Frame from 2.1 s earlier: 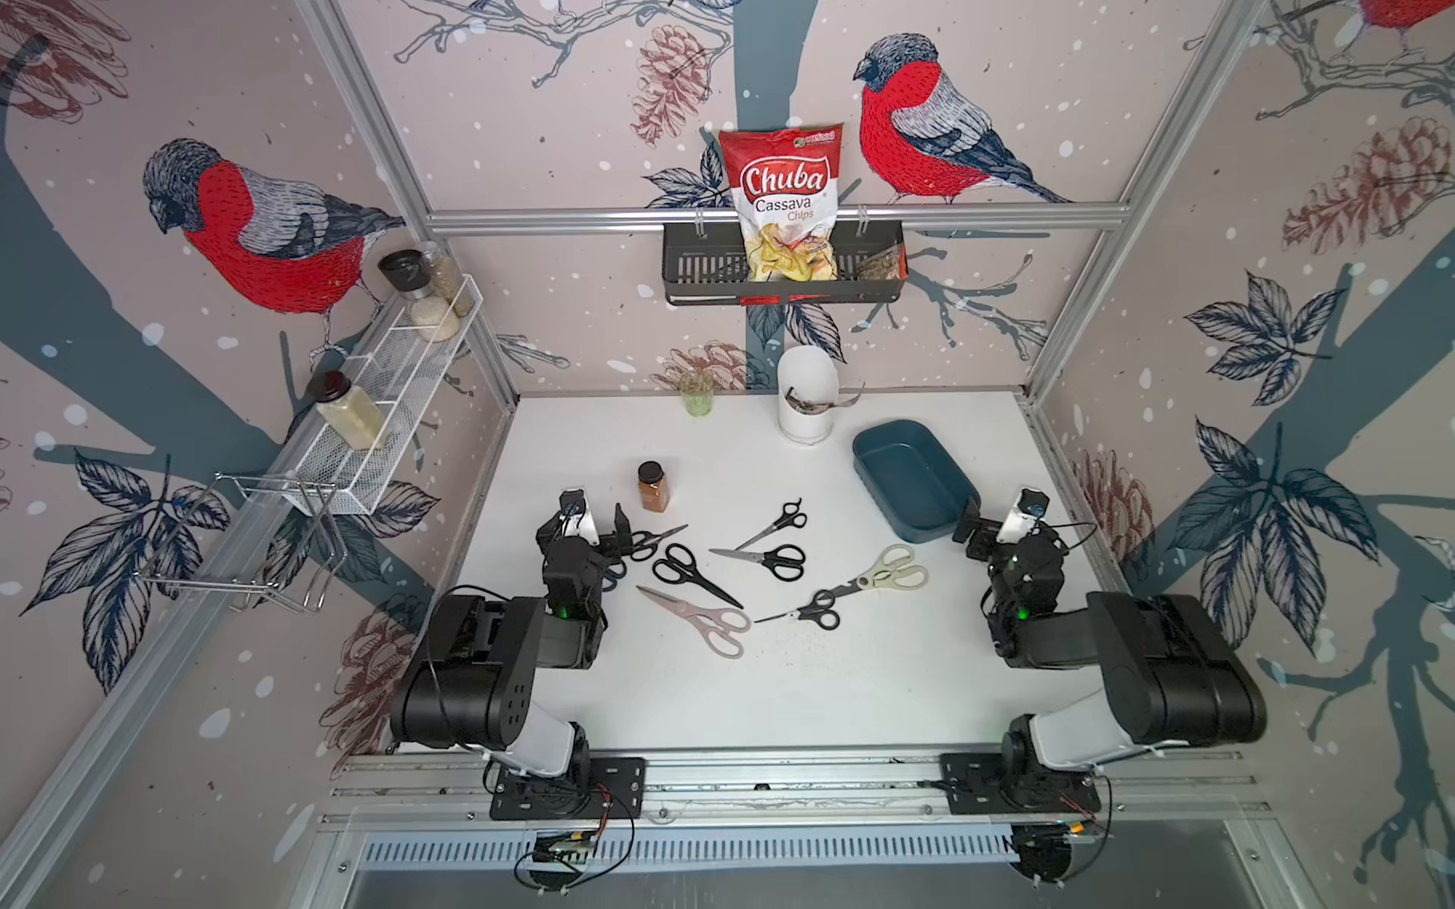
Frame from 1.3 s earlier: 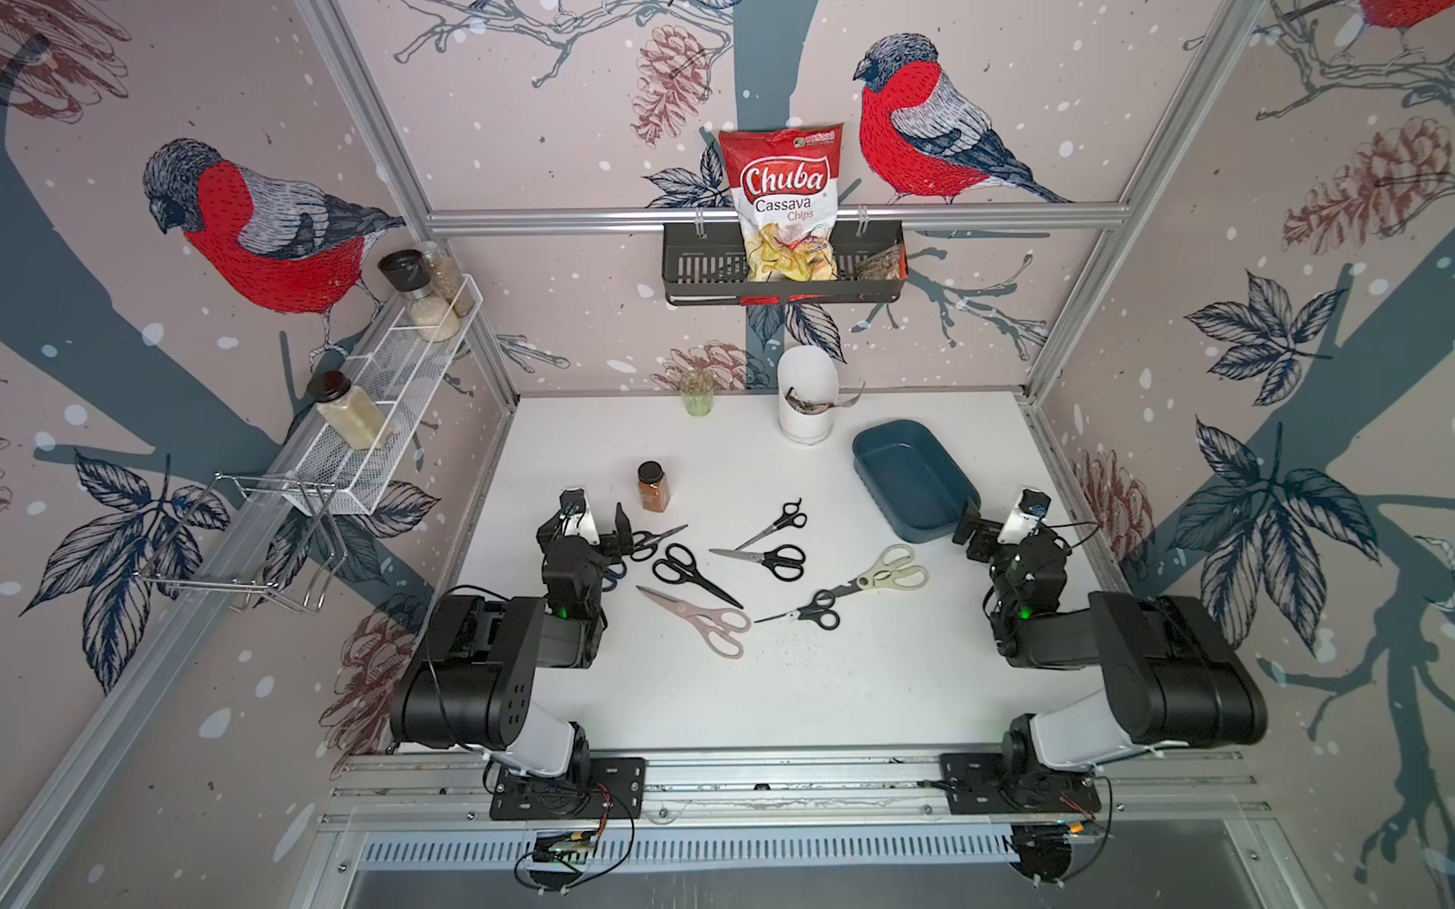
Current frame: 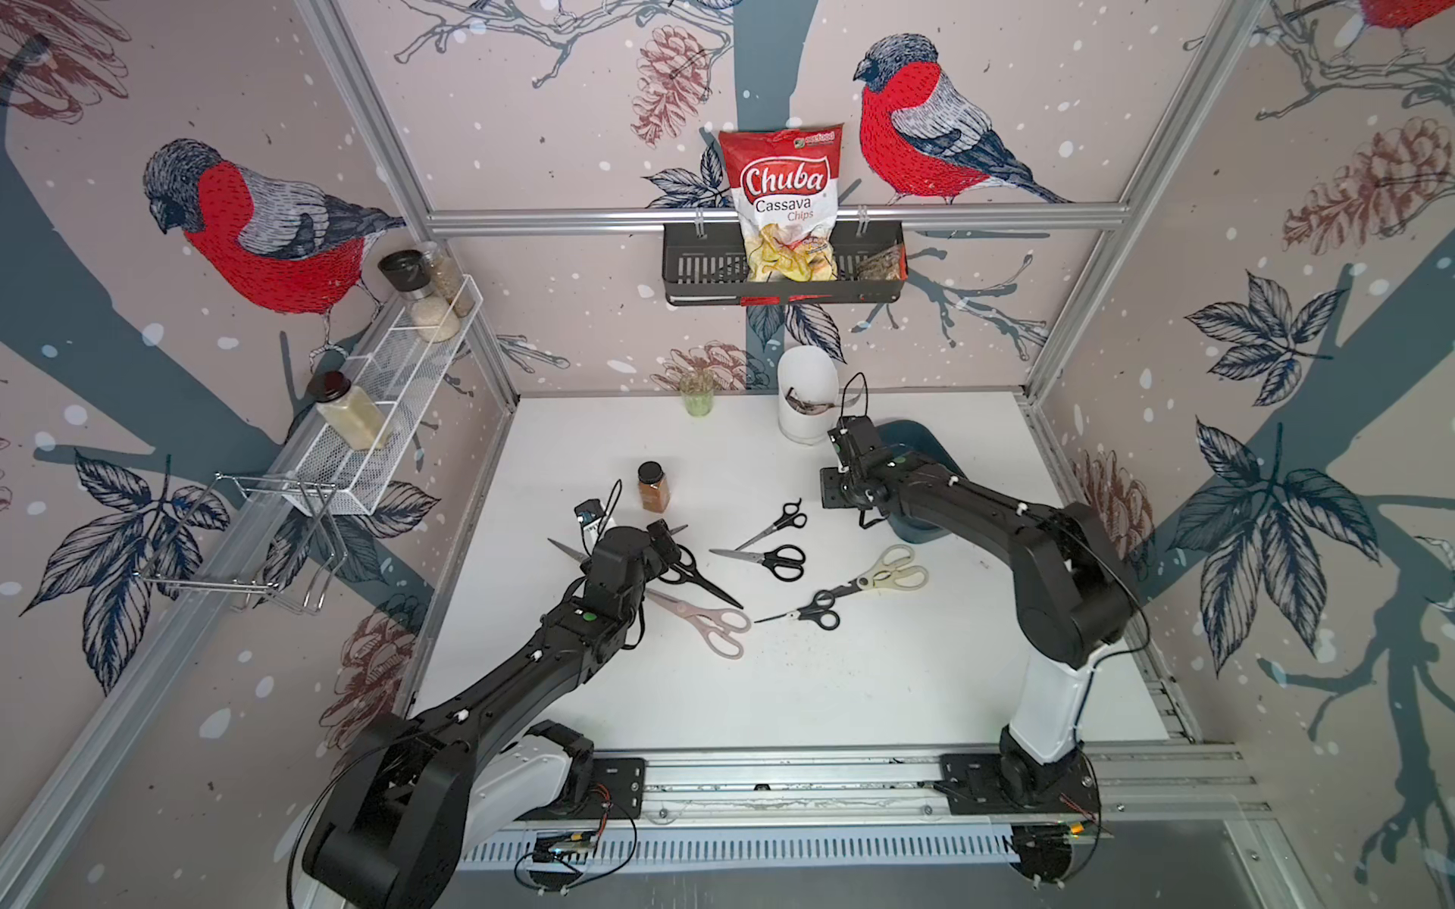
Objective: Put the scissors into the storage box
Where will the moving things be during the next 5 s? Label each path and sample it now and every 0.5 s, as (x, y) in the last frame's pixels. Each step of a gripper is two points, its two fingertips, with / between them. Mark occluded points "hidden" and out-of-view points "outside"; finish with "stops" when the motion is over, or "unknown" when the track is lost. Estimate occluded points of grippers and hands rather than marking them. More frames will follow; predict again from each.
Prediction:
small black-handled scissors: (775, 523) (775, 523) (776, 523) (778, 522) (780, 514) (786, 500) (812, 488) (888, 463) (928, 465) (900, 486) (896, 482)
robot's left gripper: (617, 547)/(662, 523) (618, 562)/(663, 538) (616, 567)/(661, 543) (616, 562)/(662, 539) (616, 559)/(662, 535) (616, 555)/(662, 531) (618, 547)/(664, 523) (632, 542)/(676, 519) (658, 538)/(701, 516) stops
robot's right gripper: (824, 489)/(850, 487) (802, 507)/(818, 508) (799, 520)/(812, 521) (803, 519)/(812, 520) (808, 504)/(814, 505) (811, 499)/(812, 499) (818, 466)/(819, 466) (920, 454)/(922, 454) (955, 446)/(956, 446) (913, 471)/(921, 468) (903, 443)/(925, 442)

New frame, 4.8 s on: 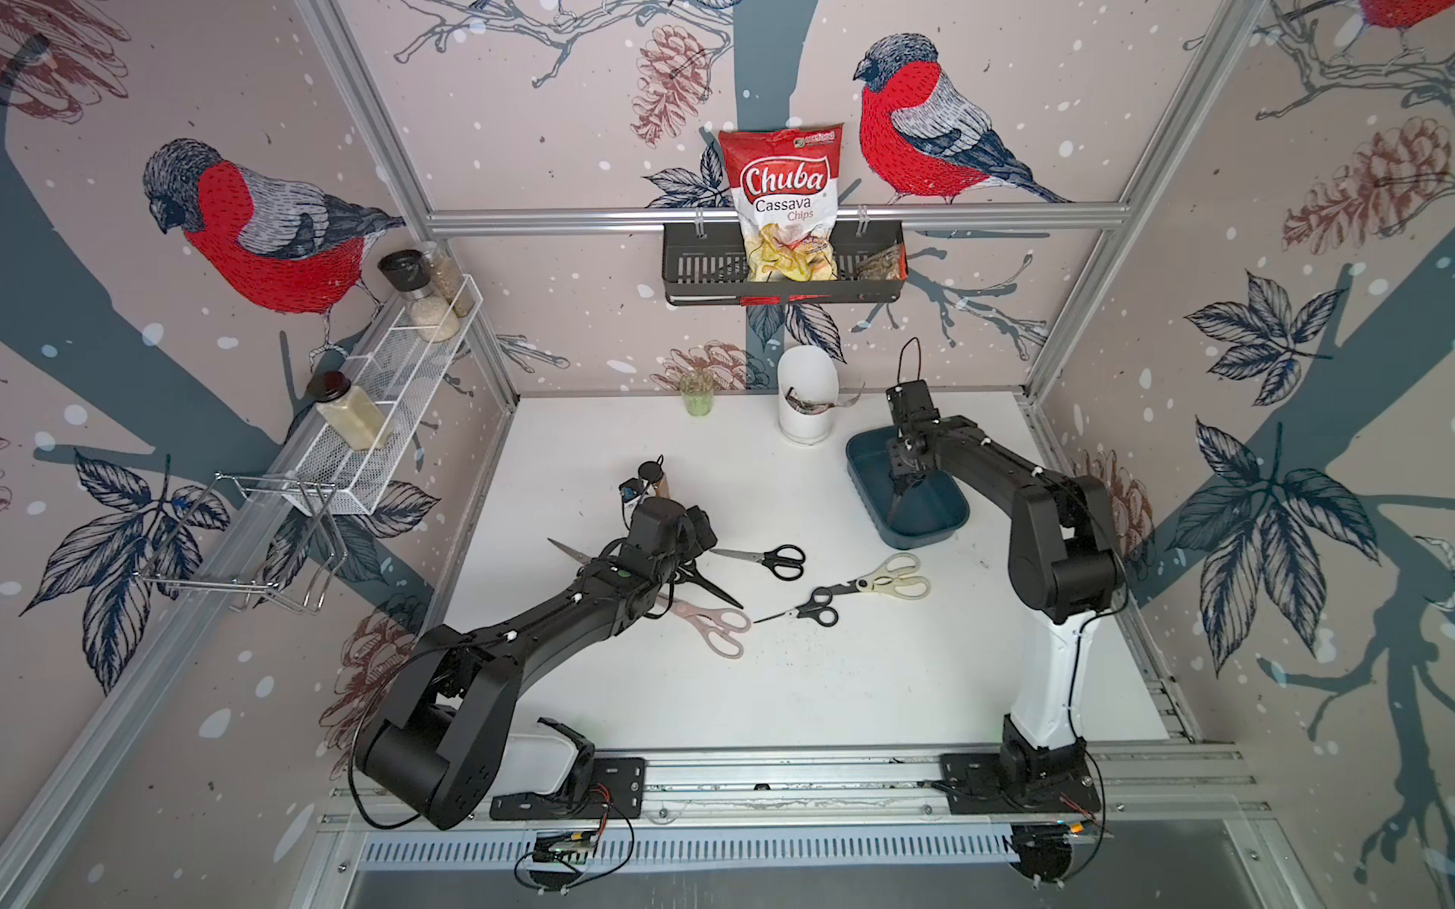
cream-handled scissors: (882, 579) (882, 579) (882, 579) (882, 579) (882, 579) (889, 582) (895, 583) (921, 564) (924, 532) (928, 501) (923, 475)
small black-handled scissors: (807, 611) (807, 611) (807, 611) (807, 611) (807, 611) (823, 621) (831, 621) (857, 589) (855, 598) (854, 608) (852, 614)
robot's left gripper: (662, 538)/(705, 515) (669, 524)/(714, 505) (682, 534)/(727, 517) (685, 543)/(730, 527) stops
robot's right gripper: (908, 456)/(929, 451) (875, 484)/(897, 484) (881, 576)/(911, 581) (879, 546)/(897, 552) (875, 557)/(890, 562) (885, 557)/(888, 558) (901, 554)/(904, 556) (939, 534)/(941, 536) (941, 550)/(943, 552) (947, 490)/(950, 491) (925, 431)/(928, 431)

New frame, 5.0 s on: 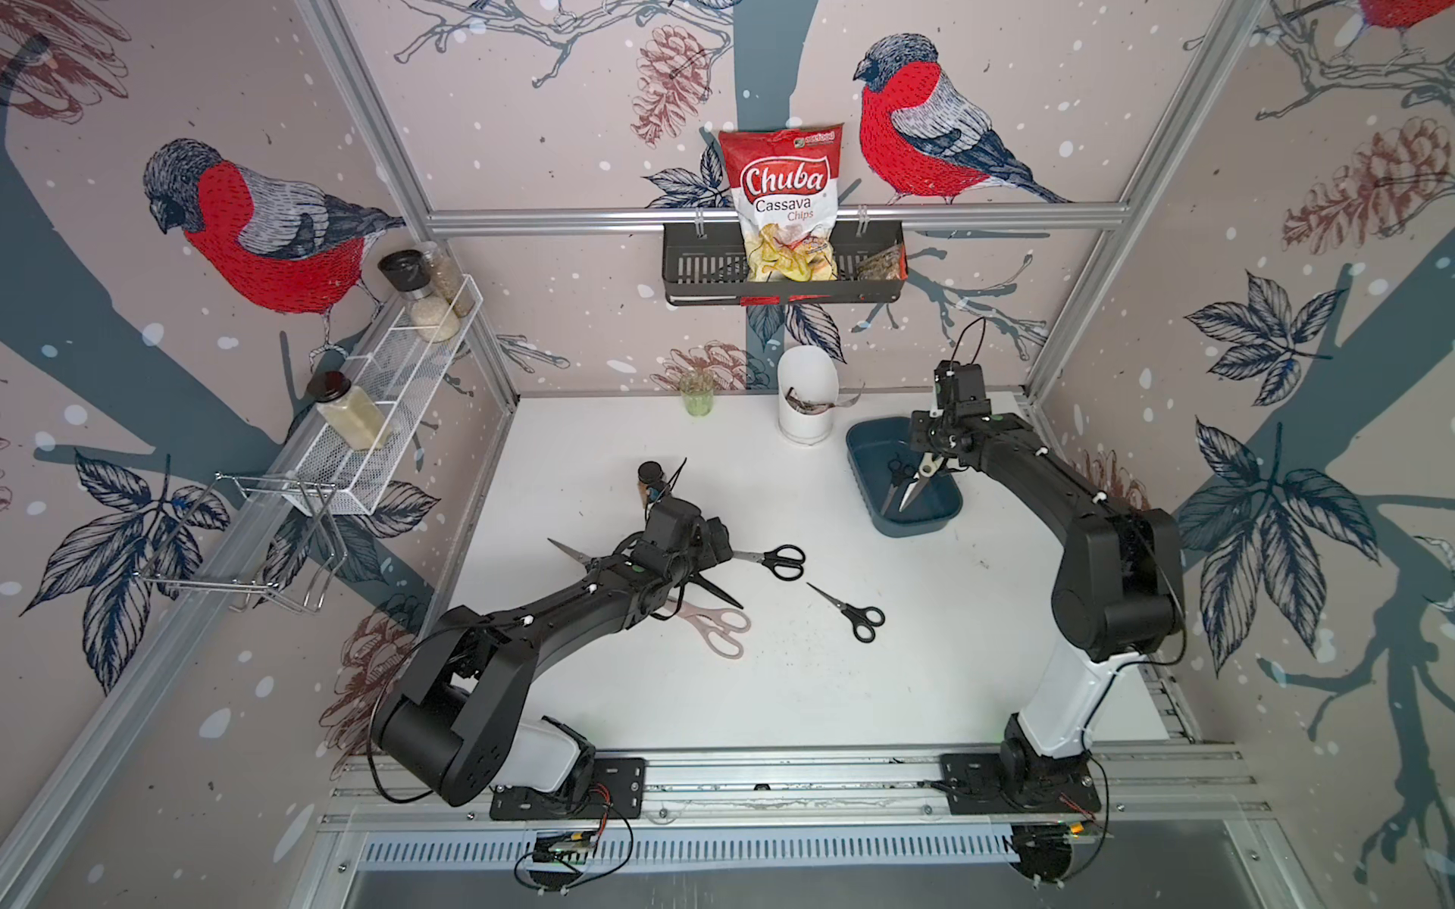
cream-handled scissors: (923, 475) (896, 473) (889, 473) stops
small black-handled scissors: (852, 614) (852, 614) (852, 614) (852, 614) (852, 614) (852, 614) (852, 614) (852, 614) (852, 614) (850, 611) (852, 584)
robot's right gripper: (925, 431)/(928, 431) (883, 440)/(886, 439) (875, 455)/(878, 454) (873, 445)/(890, 443) (854, 463)/(874, 459) (845, 568)/(866, 563) (861, 605)/(879, 602) (849, 635)/(864, 631) (852, 638)/(864, 635) (853, 637)/(858, 635) (852, 614)/(856, 613)

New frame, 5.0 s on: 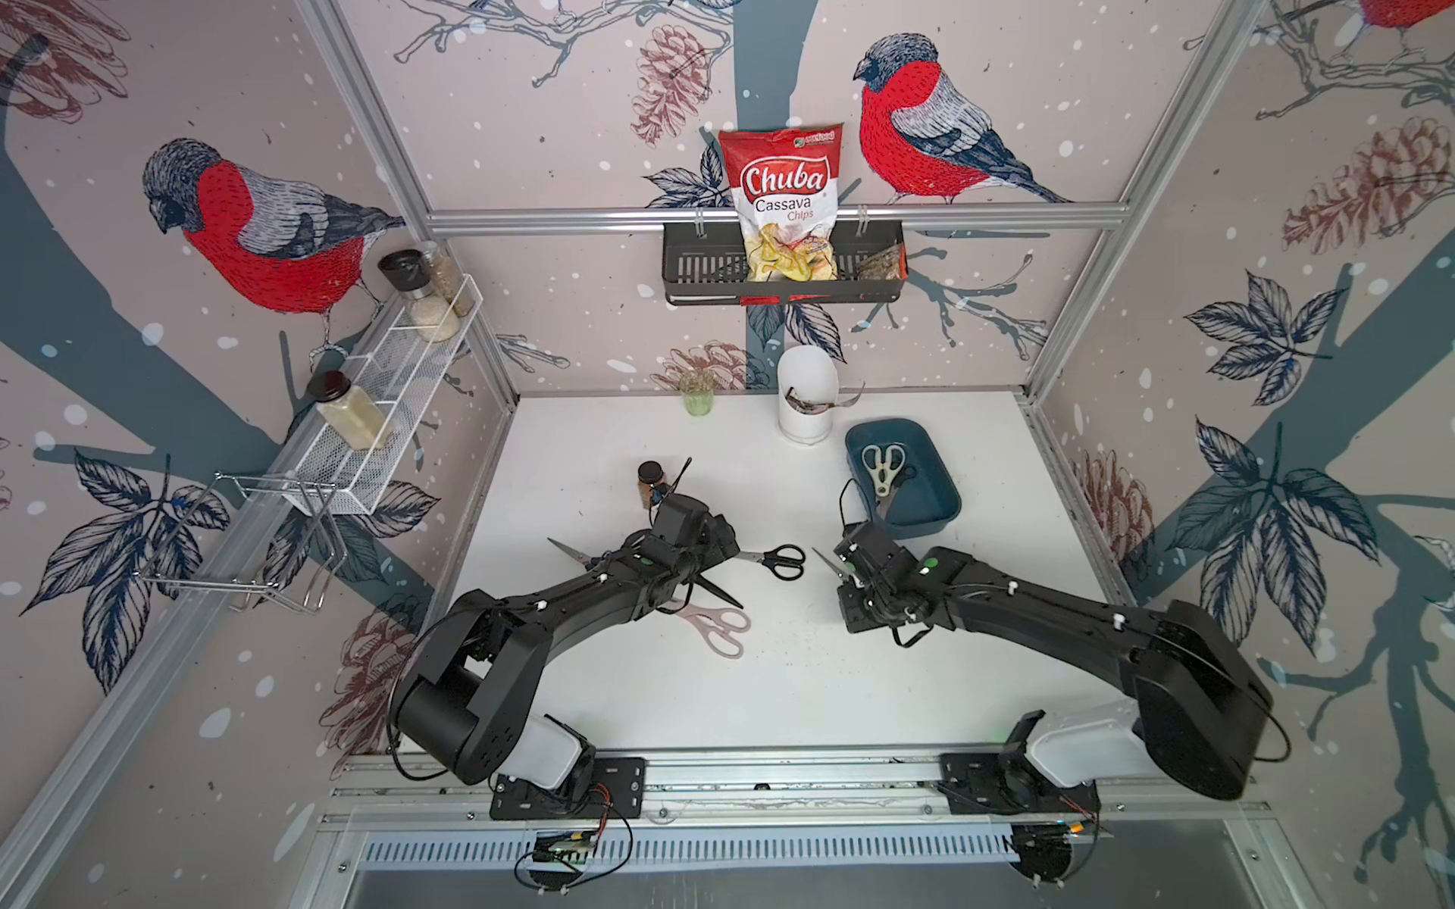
small black-handled scissors: (852, 582) (916, 476) (920, 456) (903, 477) (903, 479) hidden (903, 482) stops
robot's left gripper: (689, 552)/(732, 531) (693, 556)/(735, 536) (685, 561)/(729, 541) (677, 564)/(721, 543) (675, 565)/(719, 544) (676, 564)/(720, 543) (648, 544)/(695, 526) (616, 554)/(637, 544) (619, 539)/(631, 536) stops
robot's right gripper: (853, 608)/(856, 607) (917, 470)/(921, 470) (905, 472)/(907, 472) (893, 495)/(896, 496) (888, 492)/(903, 494) (857, 489)/(873, 488) (802, 538)/(818, 534) (797, 544)/(812, 540) (808, 550)/(824, 546) (817, 547)/(833, 543) (824, 546)/(839, 544)

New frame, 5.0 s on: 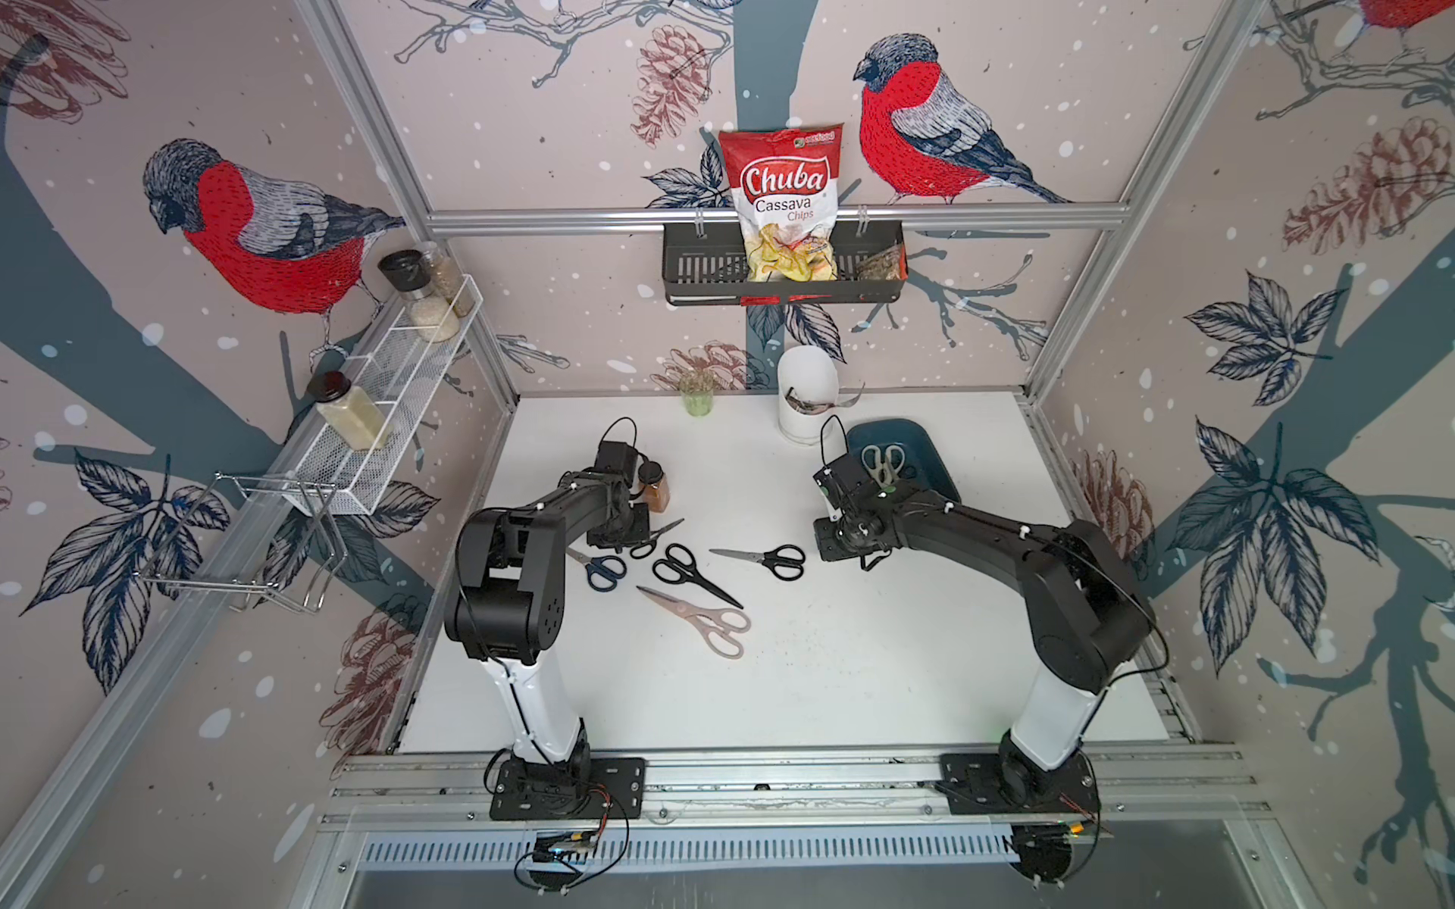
black-handled scissors with dark blades: (650, 536) (657, 525) (668, 539) (669, 529) (707, 524) (738, 520) (757, 515) (791, 494) (868, 472) (903, 490) (898, 493)
robot's left gripper: (625, 541)/(635, 540) (636, 541)/(638, 541) (645, 547)/(647, 547) (639, 537)/(641, 537) (688, 546)/(690, 545) (729, 543)/(731, 542) (737, 539)/(739, 538) (730, 538)/(749, 529) (695, 543)/(719, 532) (677, 555)/(700, 542) (657, 558)/(680, 542)
robot's right gripper: (824, 546)/(839, 544) (830, 540)/(845, 538) (830, 529)/(845, 527) (820, 526)/(835, 524) (757, 519)/(774, 516) (746, 532)/(761, 529) (753, 530)/(757, 529) (777, 516)/(780, 516) (887, 470)/(891, 471) (898, 500)/(902, 501) (901, 492)/(919, 496)

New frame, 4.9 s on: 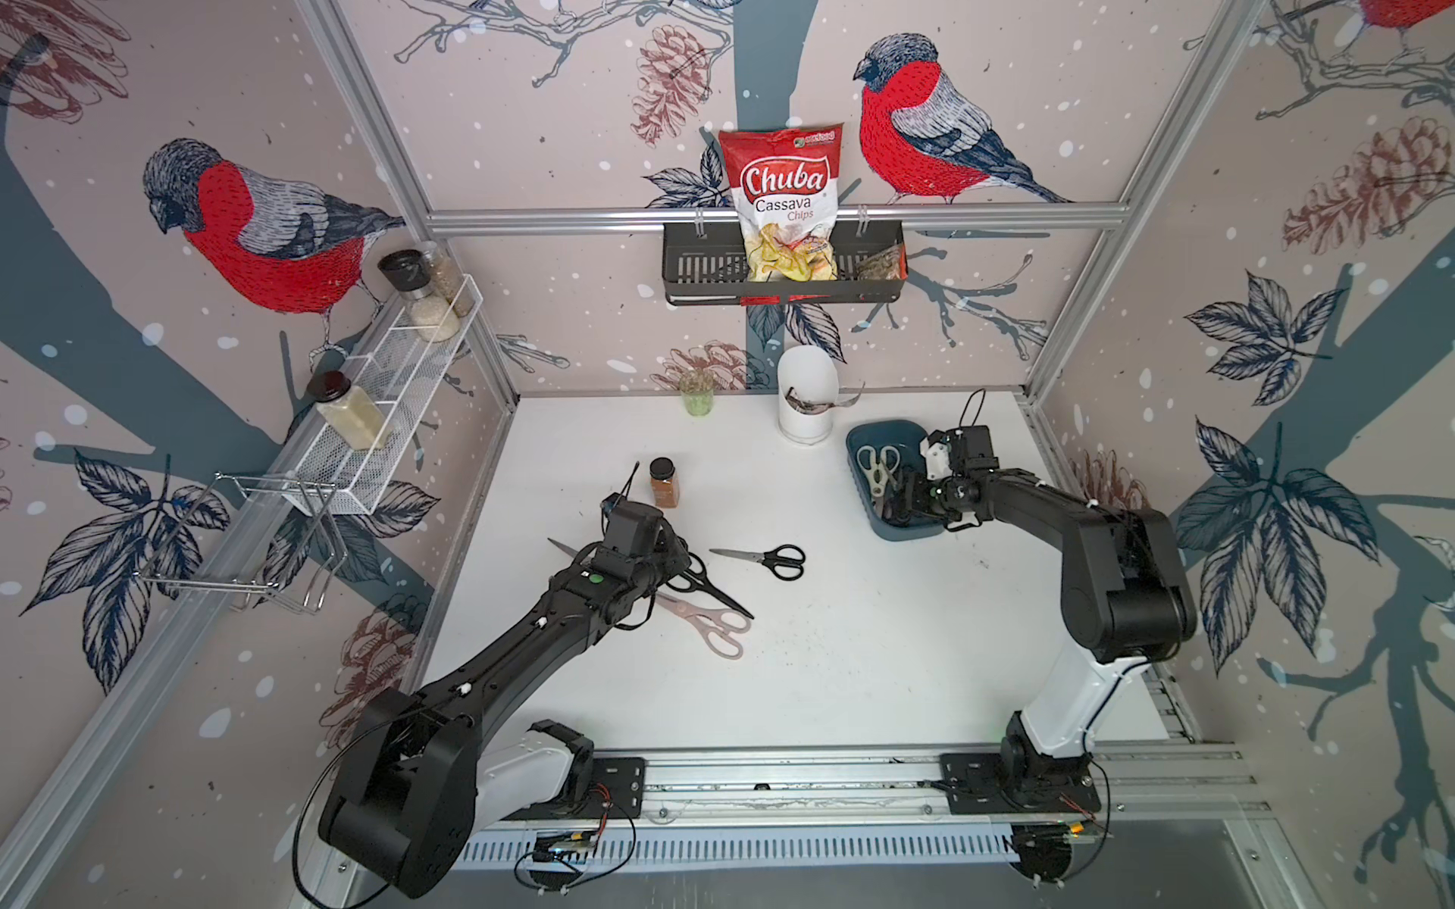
black-handled scissors with wide silver blades: (764, 559) (764, 559) (764, 559) (764, 559) (764, 559) (767, 552) (784, 507) (907, 430) (903, 464) (900, 478) (898, 483)
robot's left gripper: (661, 558)/(684, 543) (647, 560)/(672, 542) (627, 570)/(651, 549) (620, 574)/(643, 552) (621, 577)/(643, 556) (618, 577)/(641, 555) (621, 577)/(644, 555) (636, 575)/(658, 555) (636, 572)/(659, 551) (634, 574)/(658, 555) (646, 568)/(666, 558)
robot's right gripper: (896, 499)/(911, 503) (858, 498)/(880, 496) (768, 576)/(784, 565) (774, 579)/(786, 568) (776, 581)/(784, 573) (778, 581)/(780, 578) (795, 535)/(798, 533) (897, 455)/(900, 455) (893, 483)/(896, 484) (884, 491)/(892, 493) (872, 461)/(887, 461)

